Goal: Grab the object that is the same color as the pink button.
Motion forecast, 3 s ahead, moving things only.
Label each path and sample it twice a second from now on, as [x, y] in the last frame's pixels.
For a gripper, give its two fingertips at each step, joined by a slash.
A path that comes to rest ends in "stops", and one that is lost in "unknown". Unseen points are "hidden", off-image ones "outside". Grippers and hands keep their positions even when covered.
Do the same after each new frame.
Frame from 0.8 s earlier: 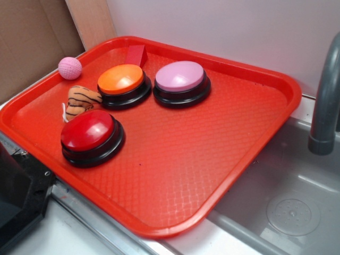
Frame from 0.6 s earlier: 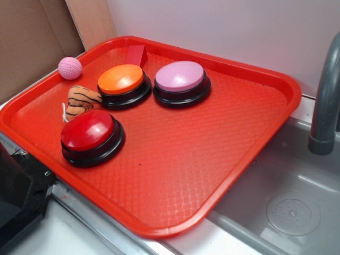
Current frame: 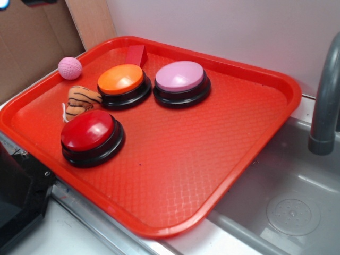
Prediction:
pink golf ball: [70, 69] [70, 69] [70, 69] [67, 70] [66, 72] [69, 68] [89, 33]
robot's right gripper: [17, 19]/[56, 13] [42, 45]/[84, 28] [63, 72]/[95, 53] [65, 81]/[92, 64] [62, 86]/[85, 73] [66, 83]/[84, 75] [87, 48]/[107, 42]

